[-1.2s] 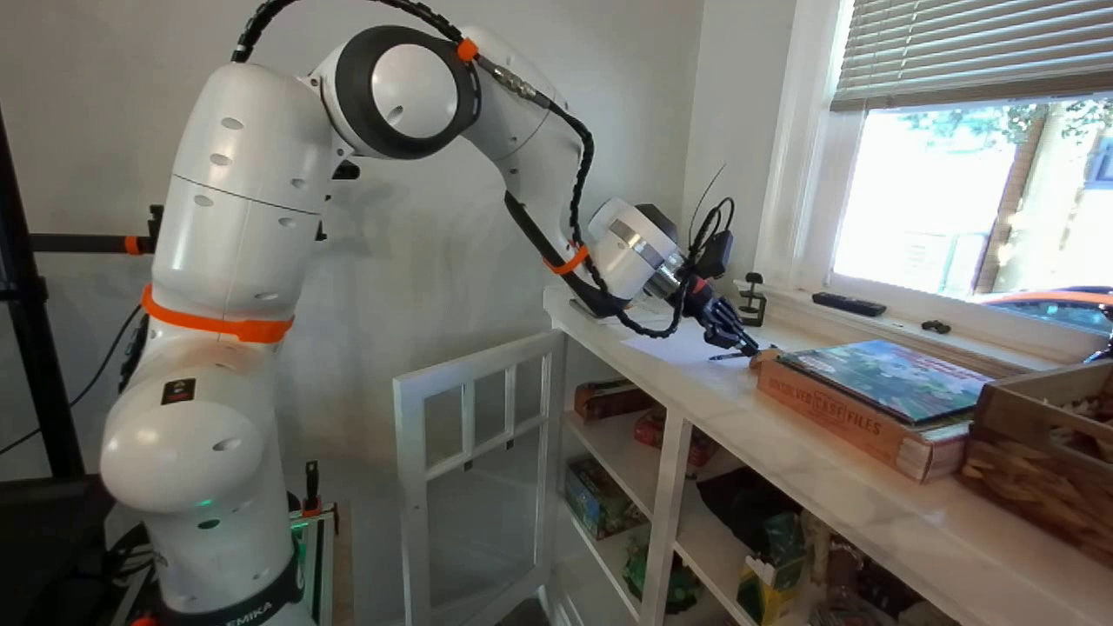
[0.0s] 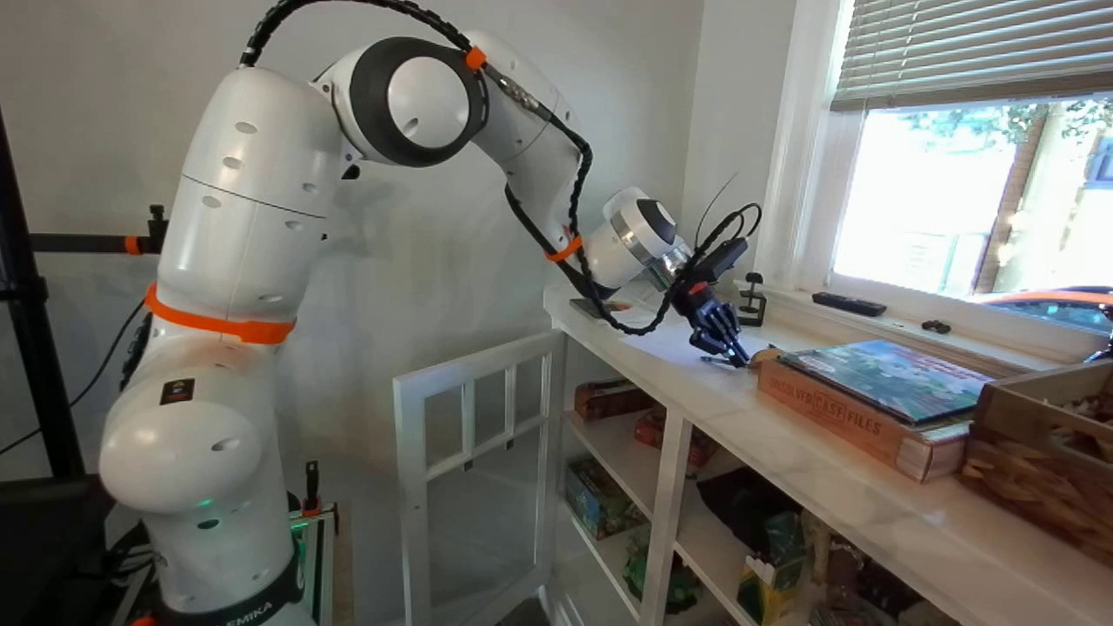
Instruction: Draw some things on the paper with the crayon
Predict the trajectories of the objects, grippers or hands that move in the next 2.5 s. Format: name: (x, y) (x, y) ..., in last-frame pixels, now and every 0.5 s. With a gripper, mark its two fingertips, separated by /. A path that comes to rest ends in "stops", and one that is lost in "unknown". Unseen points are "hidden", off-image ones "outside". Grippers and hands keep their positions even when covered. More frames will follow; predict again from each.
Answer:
gripper: (746, 361)/(744, 364) (740, 357)/(735, 362) (743, 340)/(718, 358) (734, 306)/(688, 321) (720, 284)/(667, 289) (707, 279)/(657, 275)

